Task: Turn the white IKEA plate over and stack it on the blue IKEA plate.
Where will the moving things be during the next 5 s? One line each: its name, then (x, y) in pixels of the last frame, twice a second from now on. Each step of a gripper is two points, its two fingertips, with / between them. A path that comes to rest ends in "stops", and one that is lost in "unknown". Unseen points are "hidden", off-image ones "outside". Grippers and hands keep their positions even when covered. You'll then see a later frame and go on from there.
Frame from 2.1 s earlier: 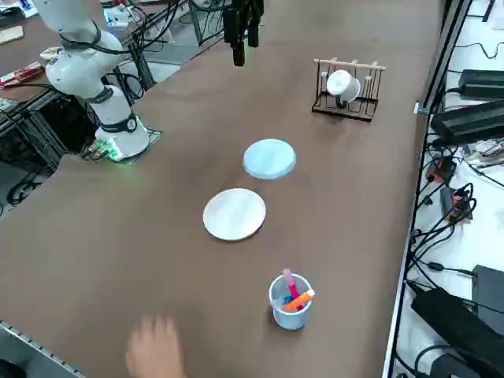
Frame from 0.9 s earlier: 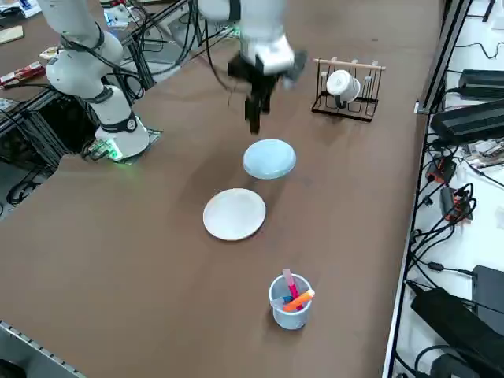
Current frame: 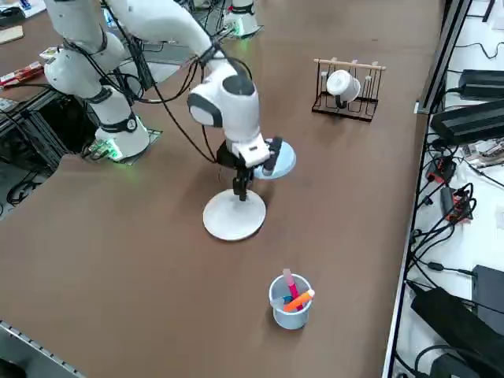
white plate: (234, 214) (234, 214) (238, 200) (246, 173) (256, 143) (267, 112) (279, 81) (283, 75) (278, 94) (274, 113) (273, 124)
gripper: (244, 200)/(252, 179) (245, 202)/(250, 189) (249, 194)/(249, 193) (249, 166)/(249, 165) (258, 86)/(258, 85) (263, 31)/(263, 30) (260, 37)/(259, 36) (260, 66)/(260, 65) (258, 90)/(258, 89) (254, 109)/(253, 109) (255, 121)/(254, 120)

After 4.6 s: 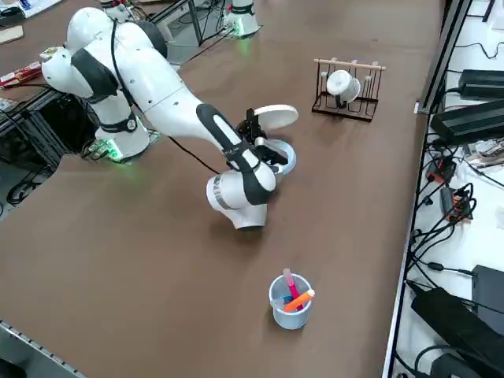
white plate: (272, 117) (274, 126) (275, 134) (276, 141) (276, 145) (277, 149) (278, 154) stops
gripper: (254, 113)/(253, 112) (256, 122)/(255, 121) (256, 126)/(254, 125) (261, 132)/(250, 124) (261, 141)/(248, 130) (259, 157)/(243, 144) (256, 177)/(239, 162) (254, 182)/(234, 162) (274, 164)/(258, 136) (272, 160)/(268, 135) (262, 165)/(266, 144)

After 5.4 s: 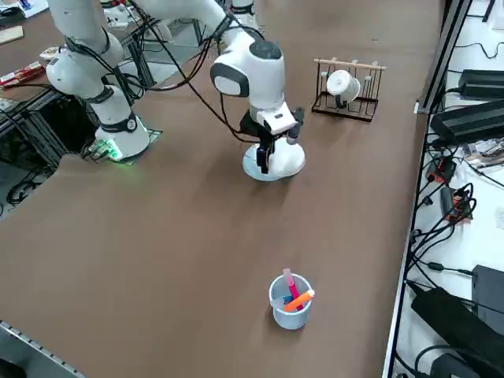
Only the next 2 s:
gripper: (265, 172)/(273, 153) (264, 178)/(272, 158) (258, 181)/(265, 162) (259, 178)/(267, 159) (267, 139)/(276, 119)

